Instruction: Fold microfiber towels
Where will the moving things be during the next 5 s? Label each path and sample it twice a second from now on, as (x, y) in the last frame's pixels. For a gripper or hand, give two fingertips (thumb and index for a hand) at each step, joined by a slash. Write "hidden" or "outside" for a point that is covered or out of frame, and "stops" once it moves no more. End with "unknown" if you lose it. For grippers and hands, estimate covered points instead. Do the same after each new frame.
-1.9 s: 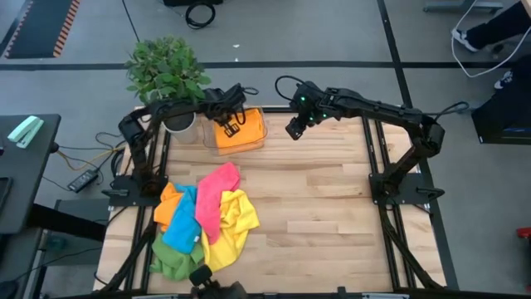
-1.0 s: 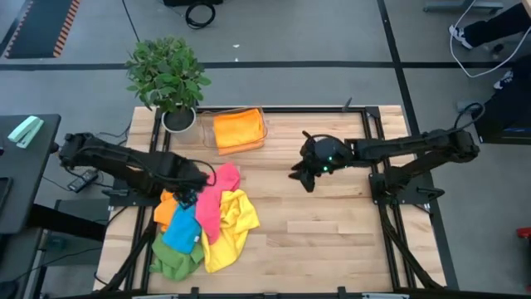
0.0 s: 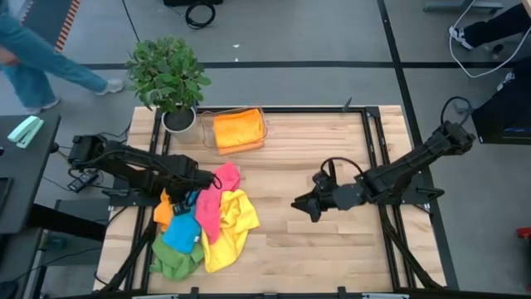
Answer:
orange microfiber towel: (170, 207) (194, 185) (300, 164) (290, 182) (281, 200) (279, 203) (280, 203) (287, 201) (293, 196) stops
blue microfiber towel: (183, 219) (183, 212) (187, 204) stops
passerby's hand: (17, 58)/(14, 64) (99, 14)/(96, 20) (155, 3)/(152, 8) (205, 10)/(201, 16) (254, 17)/(250, 23) (287, 21)/(282, 27) (336, 25)/(331, 30) (386, 34)/(380, 38) (408, 42)/(400, 44) (447, 42)/(439, 45) outside
robot's left gripper: (173, 199)/(174, 202) (199, 159)/(199, 159) (264, 154)/(264, 154) (255, 207)/(258, 211) (249, 198)/(253, 204) (242, 203)/(246, 209) (264, 202)/(267, 208) (279, 199)/(282, 205) (289, 216)/(292, 222) (286, 208)/(287, 214) (287, 196)/(287, 196)
robot's right gripper: (292, 205)/(295, 200) (302, 195)/(304, 188) (334, 164)/(335, 156) (327, 201)/(327, 192) (312, 195)/(310, 186) (303, 194)/(300, 185) (300, 185)/(300, 185) (320, 180)/(320, 179) (324, 172)/(324, 172) (323, 173)/(323, 173) (329, 170)/(329, 170)

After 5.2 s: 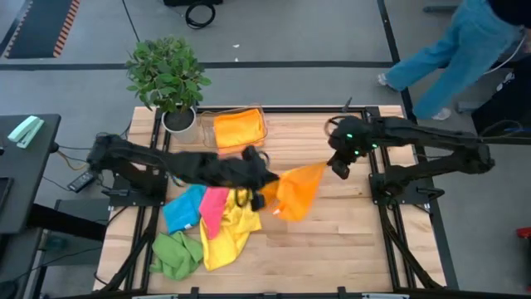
orange microfiber towel: (295, 190) (295, 186) (296, 182) (296, 179) (297, 179) (301, 177) (318, 164) (315, 142) (313, 134) (312, 147) (315, 169)
robot's left gripper: (279, 178)/(279, 178) (252, 185)/(255, 192) (276, 181)/(275, 189) (276, 177)/(274, 183) (278, 180)/(277, 181) (284, 168)/(284, 169) (280, 130)/(280, 130) (274, 128)/(274, 128) (271, 117)/(271, 118) (271, 117)/(271, 118) (266, 166)/(266, 167)
robot's right gripper: (328, 165)/(328, 165) (340, 183)/(340, 183) (333, 182)/(333, 182) (332, 182)/(332, 182) (332, 182)/(332, 182) (340, 175)/(341, 175) (361, 140)/(361, 140) (362, 120)/(362, 120) (353, 116)/(353, 116) (351, 114)/(351, 114) (363, 170)/(363, 170)

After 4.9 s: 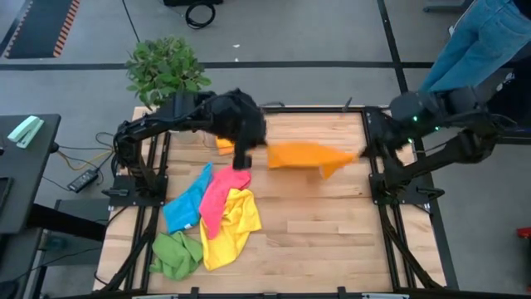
orange microfiber towel: (310, 157) (305, 162) (300, 143) (303, 162) (305, 203) (305, 224) (303, 216) (302, 208) (301, 206) (303, 212) (304, 219)
robot's left gripper: (266, 148)/(266, 148) (278, 130)/(278, 130) (276, 107)/(276, 107) (274, 231)/(274, 231) (271, 228)/(271, 228) (286, 190)/(286, 190) (295, 98)/(295, 99) (271, 183)/(271, 183) (260, 243)/(260, 243) (270, 207)/(270, 207) (266, 204)/(266, 204)
robot's right gripper: (358, 158)/(357, 158) (351, 133)/(351, 133) (350, 117)/(350, 117) (358, 226)/(358, 226) (349, 244)/(349, 244) (347, 212)/(347, 212) (353, 115)/(353, 115) (357, 187)/(357, 187) (351, 261)/(351, 261) (350, 229)/(350, 229) (347, 214)/(347, 214)

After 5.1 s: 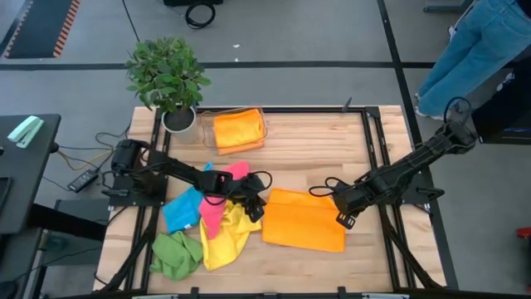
robot's left gripper: (266, 203)/(266, 203) (269, 195)/(269, 195) (268, 190)/(271, 196) (276, 199)/(277, 203) (274, 189)/(276, 193) (274, 181)/(278, 188) (273, 188)/(278, 194) (274, 192)/(277, 197) (275, 196)/(275, 197) (279, 190)/(279, 190) (275, 189)/(276, 189)

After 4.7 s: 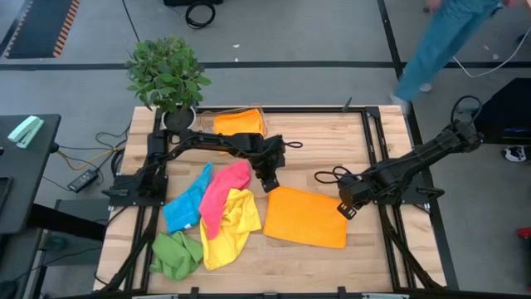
orange microfiber towel: (305, 217) (305, 217) (305, 217) (305, 217) (305, 217) (305, 217) (305, 217) (307, 221) (313, 238) (307, 231) (298, 201)
passerby's hand: (504, 3)/(509, 7) outside outside (351, 22)/(355, 28) (309, 21)/(314, 27) (240, 19)/(245, 25) (171, 17)/(177, 22) (75, 6)/(79, 10) (41, 2)/(46, 7) outside outside
robot's left gripper: (275, 188)/(275, 188) (274, 185)/(275, 187) (272, 208)/(272, 213) (277, 226)/(275, 229) (272, 226)/(265, 237) (269, 228)/(265, 236) (269, 229)/(267, 232) (268, 229)/(267, 229) (270, 213)/(270, 213) (268, 210)/(268, 211) (266, 177)/(266, 177)
robot's right gripper: (350, 205)/(350, 205) (347, 203)/(350, 201) (336, 219)/(342, 212) (338, 244)/(342, 236) (335, 249)/(336, 239) (339, 252)/(338, 242) (338, 251)/(338, 241) (338, 247)/(338, 246) (359, 250)/(358, 249) (348, 229)/(348, 229) (333, 192)/(334, 191)

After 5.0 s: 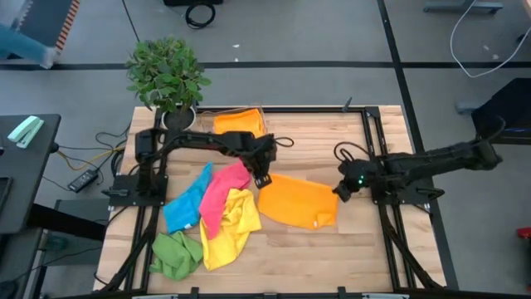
robot's right gripper: (333, 192)/(334, 191) (325, 189)/(329, 185) (324, 211)/(328, 206) (321, 213)/(324, 207) (328, 221)/(330, 215) (316, 214)/(318, 207) (329, 228)/(330, 221) (325, 223)/(327, 216) (315, 219)/(318, 212) (336, 227)/(338, 220) (340, 224)/(342, 216)

